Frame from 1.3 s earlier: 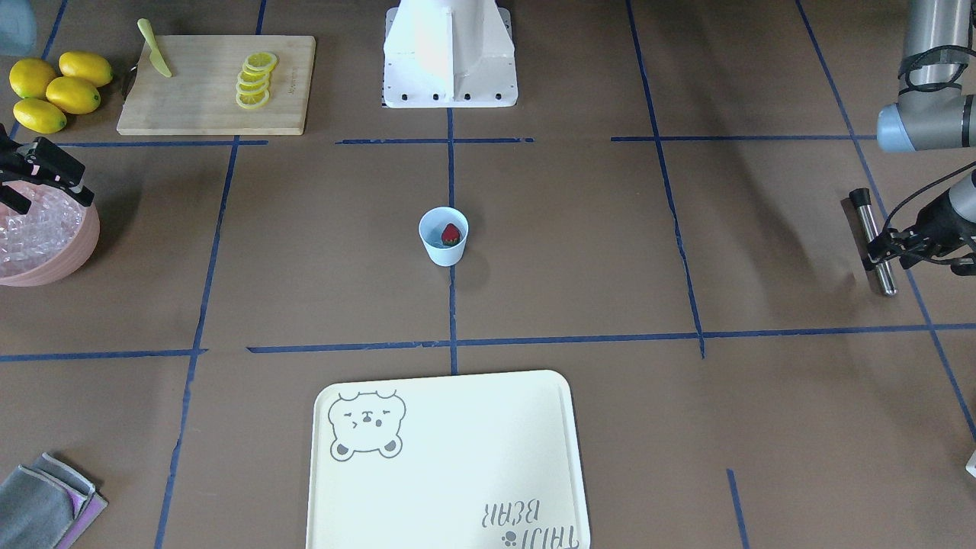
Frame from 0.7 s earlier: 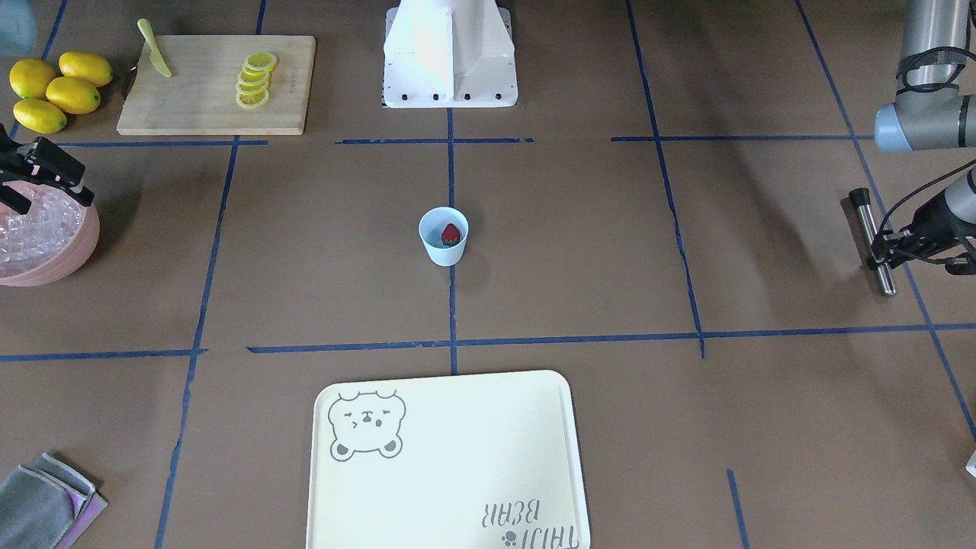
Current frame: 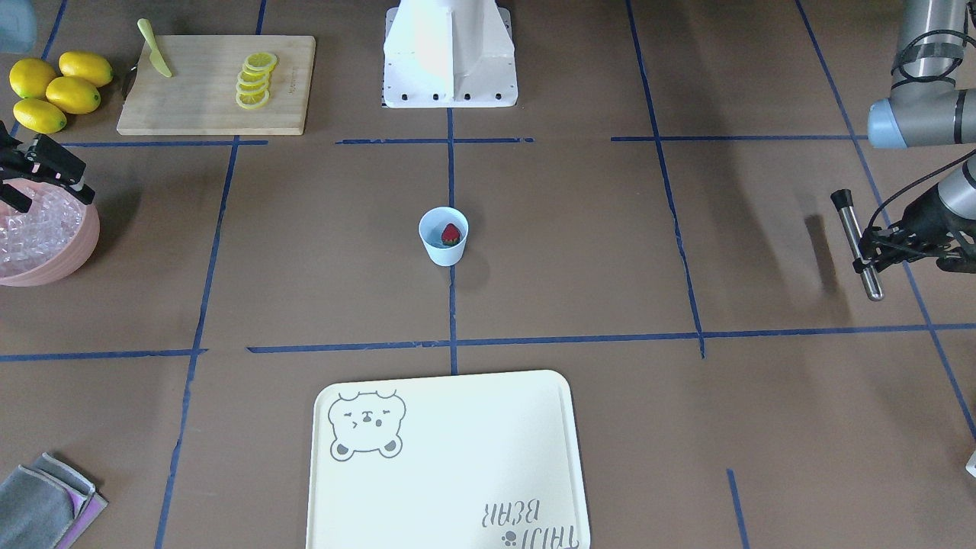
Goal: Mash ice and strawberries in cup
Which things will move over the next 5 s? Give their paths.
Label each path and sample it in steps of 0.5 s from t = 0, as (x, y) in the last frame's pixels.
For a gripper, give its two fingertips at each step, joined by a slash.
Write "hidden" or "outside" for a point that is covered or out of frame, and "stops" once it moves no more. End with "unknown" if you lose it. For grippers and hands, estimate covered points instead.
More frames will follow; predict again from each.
steel muddler with black tip: (857, 244) (734, 224) (611, 204) (487, 184) (460, 185) (445, 189) (438, 197) (436, 208) (437, 213) (434, 210) (430, 206)
robot's left gripper: (847, 262)/(832, 261) (754, 245)/(739, 236) (579, 204)/(566, 189) (485, 192)/(472, 175) (443, 183)/(430, 167) (434, 186)/(420, 172) (427, 196)/(414, 181) (427, 205)/(414, 191) (428, 210)/(416, 196) (428, 210)/(416, 196) (420, 205)/(408, 191)

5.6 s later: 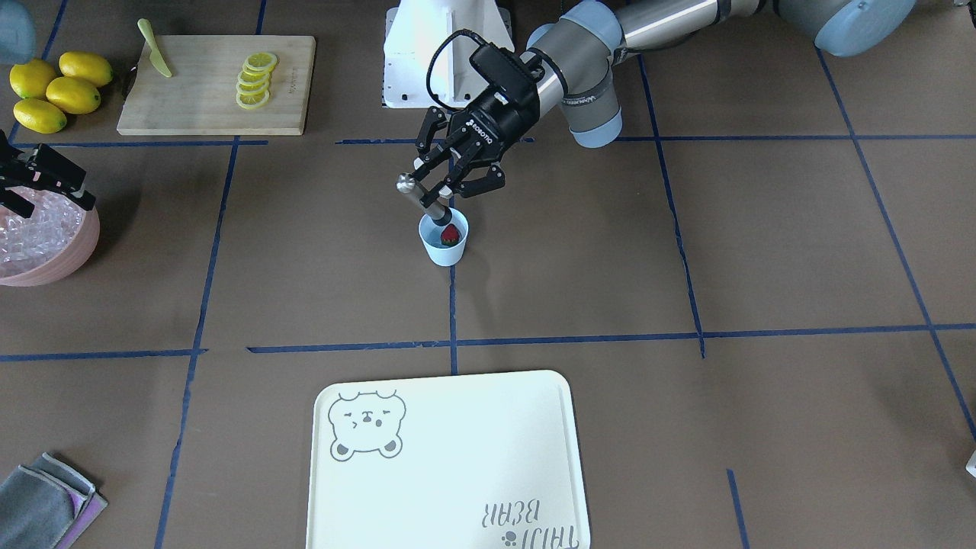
steel muddler with black tip: (424, 201) (511, 228) (599, 254) (686, 281) (785, 259) (866, 237) (870, 237) stops
robot's left gripper: (415, 200)/(401, 186) (457, 191)/(440, 178) (548, 243)/(530, 234) (671, 287)/(652, 279) (815, 274)/(797, 269) (869, 253)/(854, 254) (875, 251)/(860, 252) (875, 250)/(861, 251) (875, 255)/(861, 256) (877, 255)/(859, 256) (889, 252)/(846, 252)
robot's right gripper: (92, 205)/(36, 213) (91, 205)/(35, 213) (89, 203)/(33, 211) (81, 204)/(24, 212) (75, 203)/(18, 211) (75, 201)/(18, 210) (75, 200)/(18, 209) (75, 201)/(18, 209) (75, 200)/(18, 209) (76, 198)/(19, 207) (66, 197)/(9, 206)

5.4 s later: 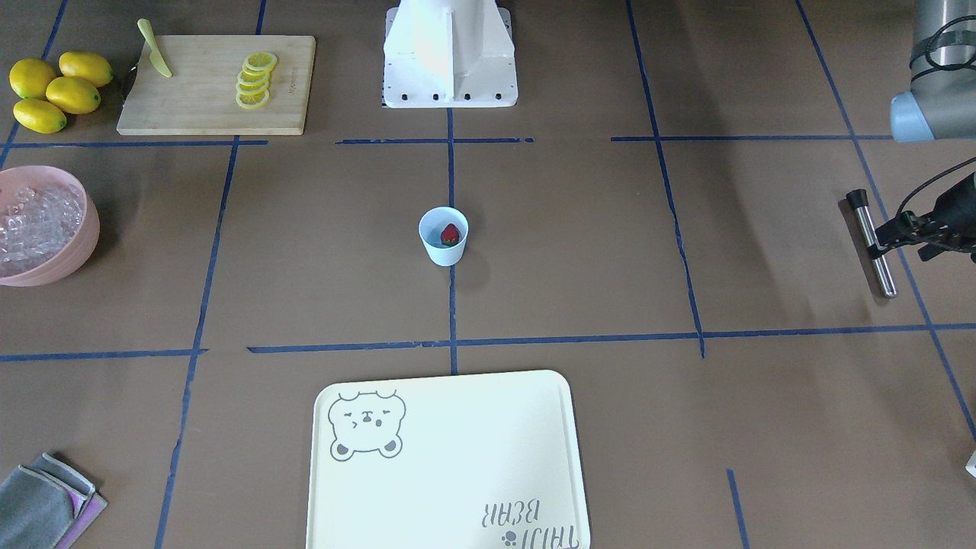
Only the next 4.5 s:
robot's left gripper: (903, 249)/(856, 246) (948, 243)/(902, 234) outside/(937, 221) outside/(962, 194) outside outside/(972, 135) outside/(974, 133) outside outside outside/(974, 132)

